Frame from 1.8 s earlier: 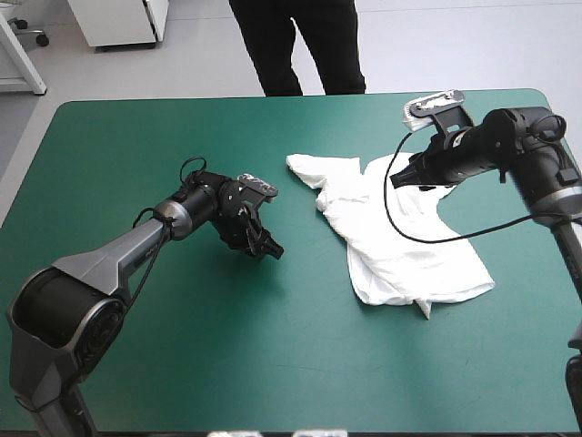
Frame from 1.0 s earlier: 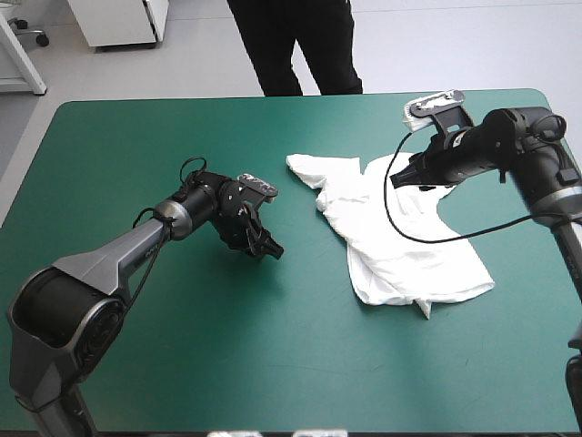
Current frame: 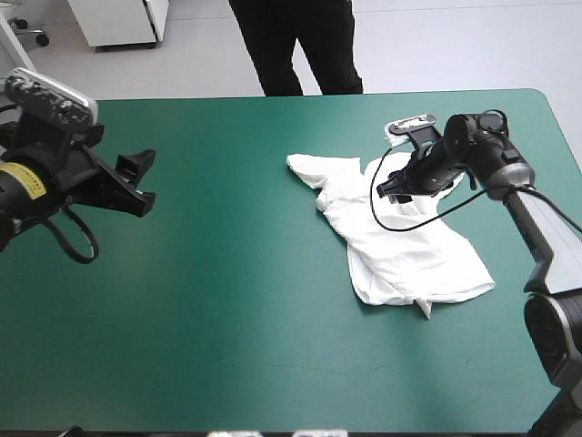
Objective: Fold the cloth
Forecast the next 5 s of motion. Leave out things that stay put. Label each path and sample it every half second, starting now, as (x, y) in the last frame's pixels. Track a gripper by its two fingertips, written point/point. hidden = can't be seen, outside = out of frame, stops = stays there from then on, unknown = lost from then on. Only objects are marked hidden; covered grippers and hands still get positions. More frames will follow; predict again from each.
white T-shirt: (398, 233) (398, 233) (372, 232) (285, 279) (270, 285) stops
left gripper: (131, 176)/(154, 151) (121, 177)/(146, 154) (116, 177)/(141, 153) (113, 181)/(138, 158) (110, 181)/(133, 158) (115, 200)/(133, 176) (122, 221)/(134, 196) (136, 229)/(145, 209) (152, 234)/(159, 221) (167, 240)/(172, 234) (169, 240)/(174, 235)
right gripper: (402, 203)/(390, 177) (388, 221)/(382, 199) (354, 224)/(350, 217) (268, 284)/(263, 280) (272, 253)/(259, 234) (352, 256)/(336, 229) (442, 267)/(425, 235) (433, 273)/(417, 242) (411, 278)/(395, 250) (388, 283)/(373, 257) (372, 273)/(361, 250)

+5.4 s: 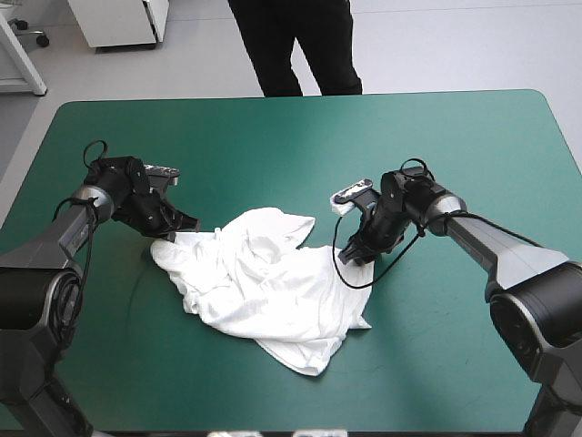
white T-shirt: (270, 285) (272, 287) (276, 275) (287, 272) (297, 268) (307, 263) (314, 253) stops
left gripper: (169, 240)/(174, 235) (169, 240)/(174, 235) (161, 218)/(166, 215) (136, 175)/(140, 170) (109, 130)/(113, 124) (119, 114)/(122, 107) (199, 154)/(203, 150) (214, 174)/(223, 160) (209, 199)/(226, 173) (243, 302)/(265, 272) (264, 331)/(286, 309)
right gripper: (362, 265)/(353, 244) (368, 271)/(364, 265) (376, 225)/(372, 220) (410, 196)/(406, 190) (445, 167)/(441, 159) (450, 157)/(446, 149) (395, 183)/(391, 177) (410, 181)/(403, 163) (451, 172)/(438, 138) (478, 181)/(463, 145) (483, 187)/(468, 150)

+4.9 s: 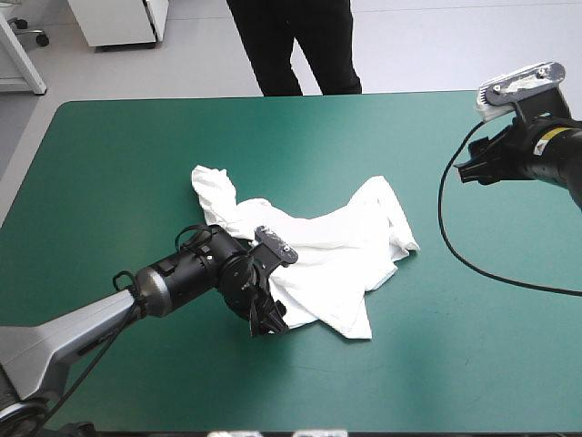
white T-shirt: (316, 249) (316, 249) (316, 249) (316, 249) (316, 249) (310, 237) (293, 197) (283, 131) (298, 144) (332, 180) (295, 234)
left gripper: (262, 332)/(285, 309) (277, 325)/(293, 313) (284, 317)/(287, 314) (285, 317)/(289, 313) (286, 317)/(289, 313) (268, 283)/(271, 279) (210, 184)/(213, 179) (104, 45)/(108, 38) (79, 41)/(83, 33) (96, 95)/(99, 87) (202, 122)/(206, 117)
right gripper: (485, 183)/(470, 146) (474, 209)/(459, 173) (438, 239)/(422, 209) (413, 249)/(400, 223) (400, 253)/(392, 236) (403, 224)/(399, 219) (420, 147)/(416, 141) (493, 22)/(489, 14) (566, 7)/(561, 0) outside (459, 155)/(455, 148)

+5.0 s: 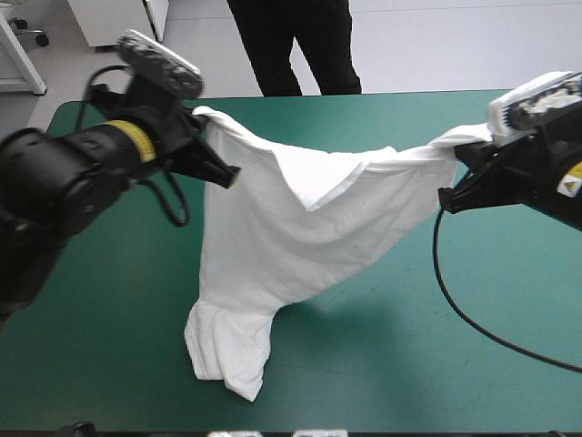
white T-shirt: (295, 234) (296, 242) (296, 250) (297, 251) (300, 250) (300, 250) (300, 250) (300, 249) (300, 249) (300, 247) (303, 219)
left gripper: (202, 122)/(206, 117) (238, 140)/(242, 136) (269, 158)/(272, 154) (264, 172)/(270, 164) (222, 169)/(238, 142) (187, 252)/(206, 220) (204, 319)/(221, 295) (211, 311)/(216, 307) (212, 311)/(216, 308) (210, 300)/(215, 296) (195, 233)/(199, 229)
right gripper: (459, 155)/(456, 147) (432, 163)/(428, 156) (409, 171)/(405, 165) (413, 176)/(407, 161) (451, 155)/(442, 123) (466, 185)/(455, 149) (465, 217)/(450, 182) (456, 217)/(443, 186) (428, 218)/(417, 195) (422, 208)/(417, 196) (431, 161)/(428, 156)

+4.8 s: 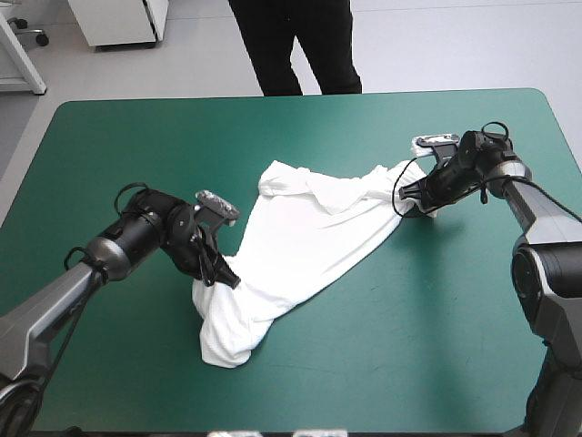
white T-shirt: (299, 244) (307, 179) (261, 133) (272, 198) (293, 258) (314, 266) (316, 266) stops
left gripper: (207, 281)/(212, 278) (171, 157)/(176, 151) (69, 72)/(73, 65) (53, 96)/(56, 89) (95, 136)/(99, 129) (193, 161)/(196, 156) (220, 159)/(224, 155) (228, 164)/(237, 151) (192, 179)/(207, 151) (171, 196)/(184, 170) (187, 216)/(197, 198)
right gripper: (425, 205)/(421, 200) (444, 92)/(441, 86) (495, 13)/(492, 9) (516, 52)/(512, 46) (492, 118)/(488, 110) (441, 165)/(437, 159) (421, 168)/(417, 163) (428, 160)/(422, 143) (450, 166)/(437, 132) (450, 203)/(434, 164) (449, 240)/(432, 202)

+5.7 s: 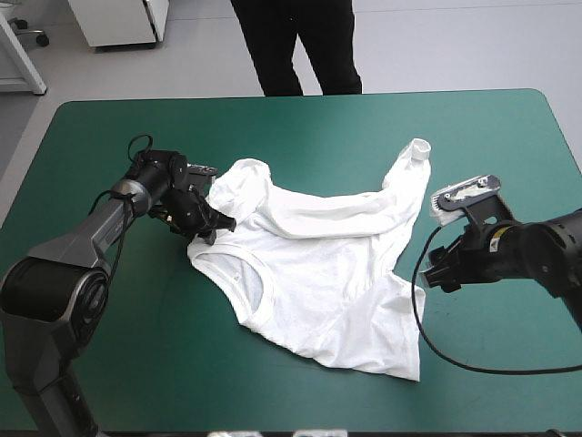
white T-shirt: (319, 265) (319, 265) (319, 265) (319, 265) (310, 245) (300, 174) (307, 138) (285, 218) (289, 263) (307, 254) (320, 248)
left gripper: (208, 243)/(214, 236) (208, 243)/(213, 239) (208, 243)/(213, 239) (208, 243)/(213, 238) (192, 216)/(197, 211) (155, 123)/(159, 117) (62, 16)/(64, 8) outside (84, 84)/(86, 76) (163, 103)/(166, 98) (224, 117)/(227, 114)
right gripper: (448, 291)/(430, 254) (418, 310)/(401, 278) (406, 307)/(391, 279) (403, 296)/(398, 291) (396, 253)/(392, 248) (437, 121)/(434, 114) (533, 16)/(532, 7) outside (493, 145)/(495, 135) (448, 149)/(447, 142) (414, 153)/(411, 147)

